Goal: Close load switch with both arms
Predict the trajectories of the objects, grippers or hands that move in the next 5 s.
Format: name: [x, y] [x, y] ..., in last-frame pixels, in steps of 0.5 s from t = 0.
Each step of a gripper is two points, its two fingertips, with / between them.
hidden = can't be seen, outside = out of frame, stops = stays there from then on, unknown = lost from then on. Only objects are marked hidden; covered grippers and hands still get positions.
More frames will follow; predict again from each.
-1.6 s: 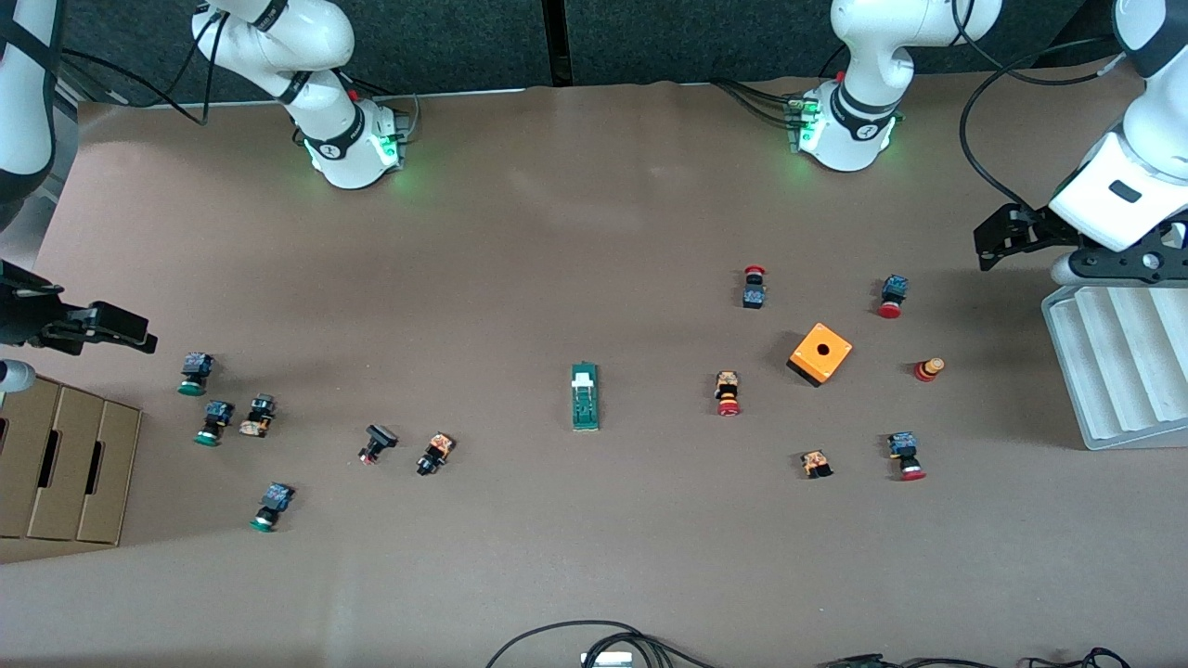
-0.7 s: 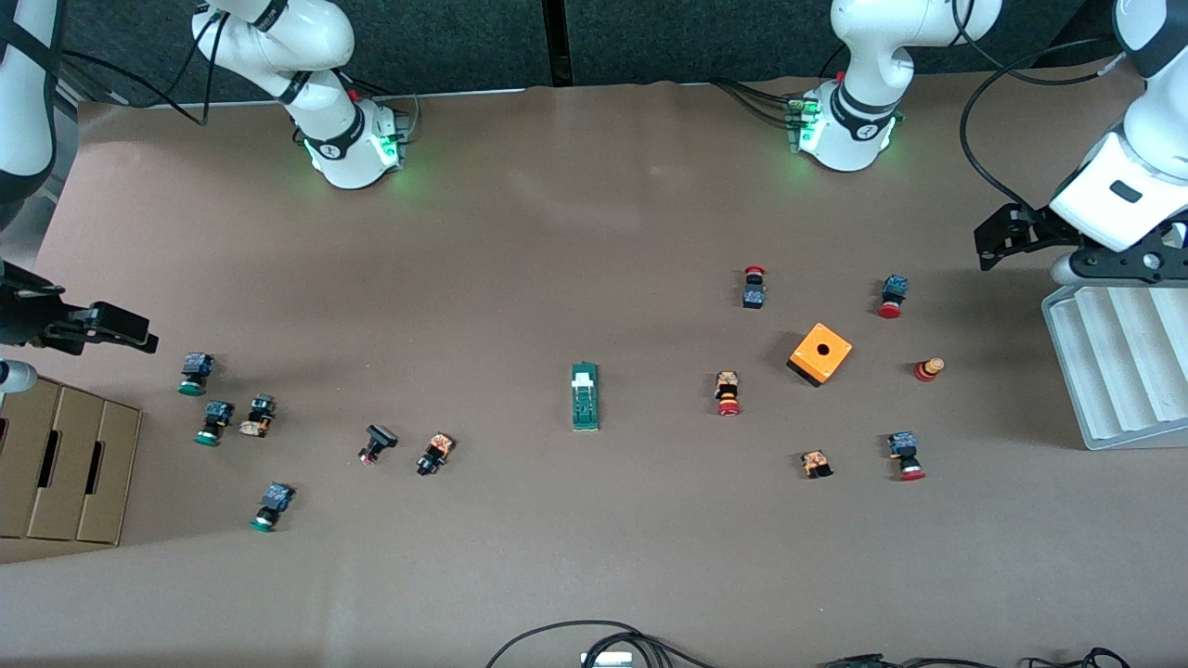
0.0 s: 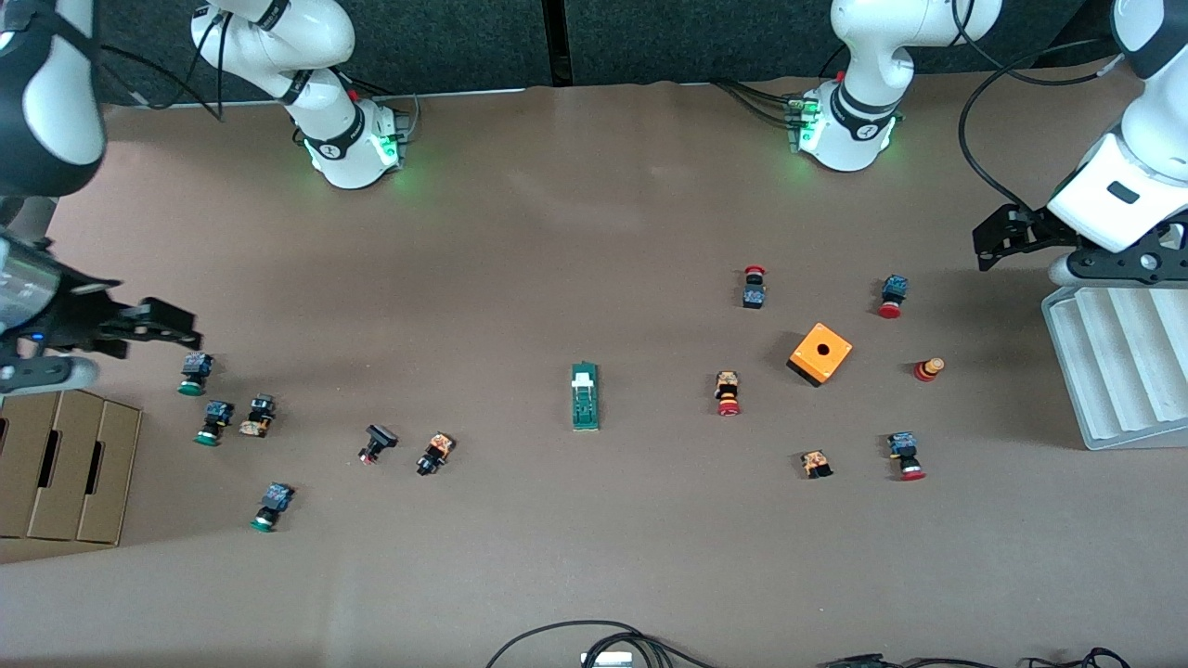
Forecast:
robot's left gripper: [984, 264]/[1067, 265] [981, 264]/[1064, 266] [967, 263]/[1047, 265] [906, 260]/[982, 256] [818, 268]/[891, 261] [693, 265]/[759, 250] [617, 291]/[674, 273] [580, 324]/[631, 310] [572, 347]/[621, 337] [564, 350]/[610, 343] [562, 362]/[607, 355]
robot's right gripper: [130, 352]/[198, 345] [215, 387]/[276, 373] [286, 397]/[345, 379] [376, 388]/[431, 363] [383, 392]/[436, 366] [360, 414]/[416, 390] [253, 426]/[312, 413] [218, 404]/[277, 395] stops

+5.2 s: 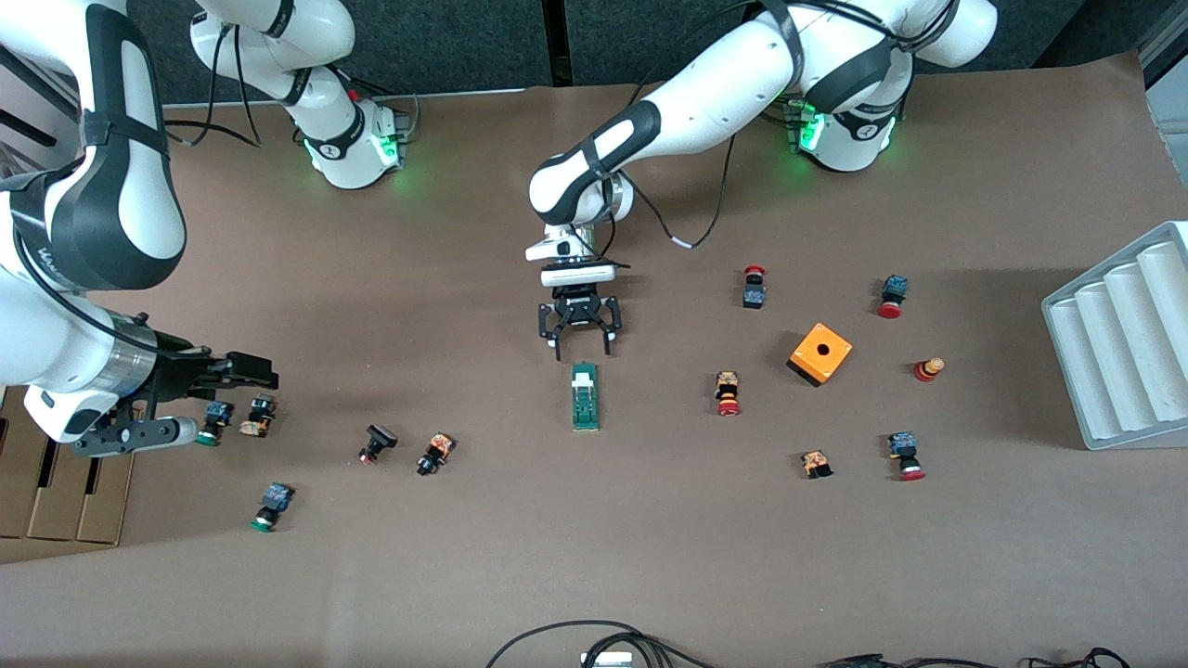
robot's right gripper: [216, 393]/[274, 383] [217, 393]/[274, 383] [219, 393]/[276, 384] [221, 392]/[278, 383] [223, 388]/[280, 379] [234, 387]/[291, 376] [302, 383]/[358, 363] [389, 395]/[441, 368] [424, 414]/[467, 377] [478, 427]/[511, 384] [512, 429]/[541, 386]

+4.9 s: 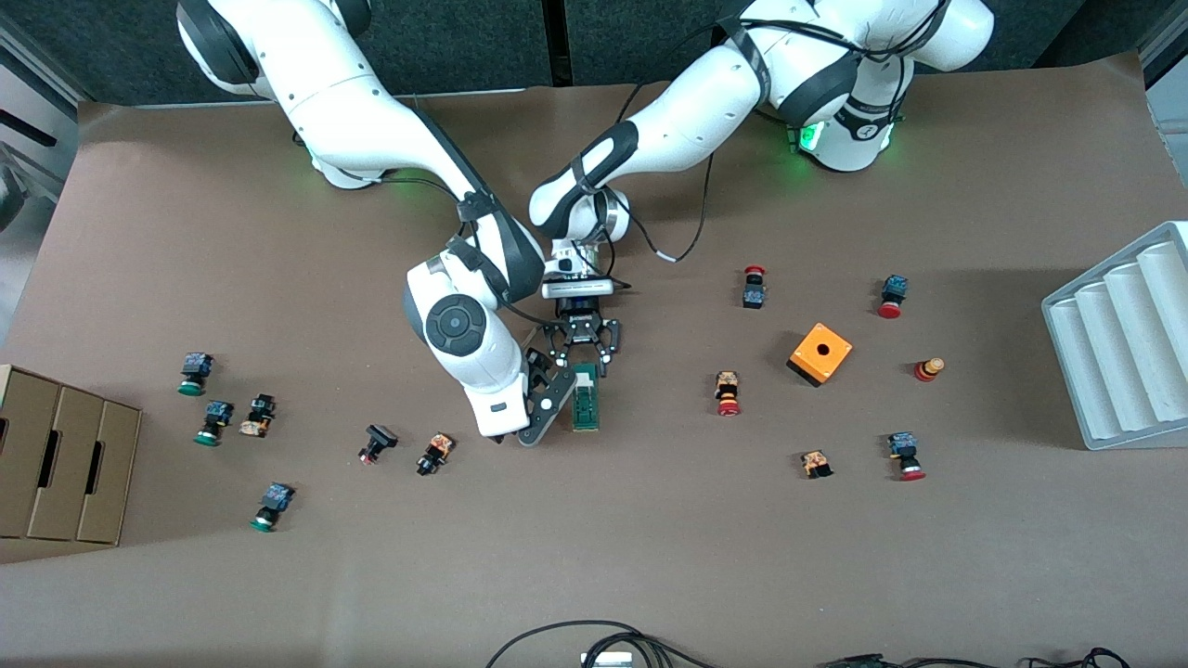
robot's right gripper: [512, 429]/[541, 386] [528, 422]/[555, 379] [543, 421]/[567, 378] [550, 417]/[574, 374] [559, 410]/[582, 367] stops

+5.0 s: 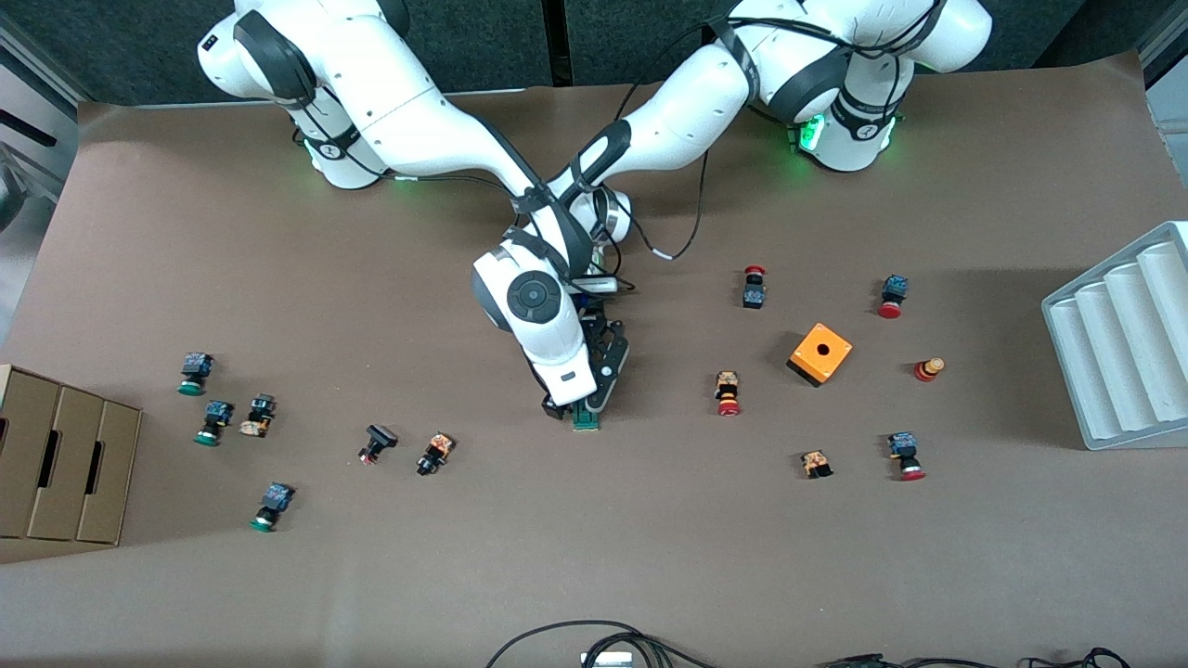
robot's right gripper: [567, 409]/[584, 371] [568, 406]/[583, 374] [567, 414]/[581, 375] [570, 421]/[584, 377] [573, 417]/[585, 379] [576, 413]/[585, 384] [577, 412]/[585, 387] stops

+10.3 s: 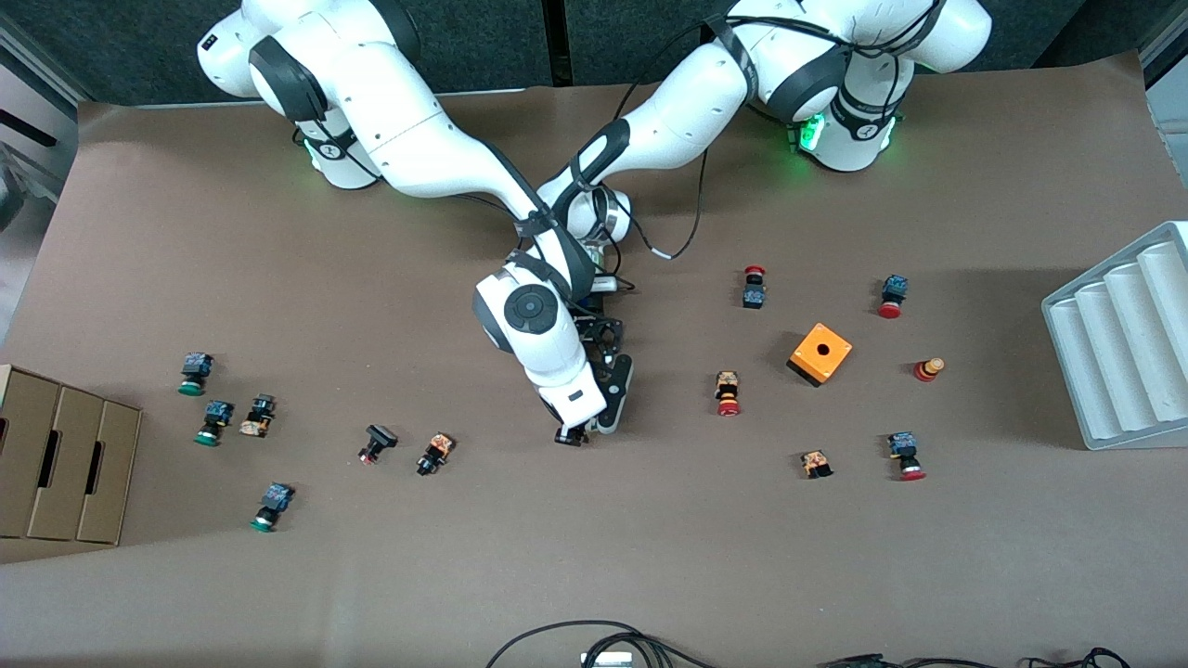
robot's left gripper: [573, 381]/[604, 379] [573, 381]/[604, 379] [573, 381]/[604, 379] [573, 381]/[604, 379] [573, 381]/[604, 379] [573, 381]/[604, 379] [564, 378]/[609, 375] [551, 361]/[599, 352] [556, 340]/[602, 332] [571, 329]/[618, 328] [581, 318]/[632, 322]
robot's right gripper: [583, 440]/[590, 419] [581, 448]/[593, 411] [564, 432]/[582, 382] [521, 432]/[549, 380] [456, 416]/[500, 367] [390, 397]/[451, 361] [280, 395]/[346, 371] [159, 395]/[225, 385] [82, 390]/[151, 387] [52, 381]/[122, 382] [56, 380]/[126, 381]

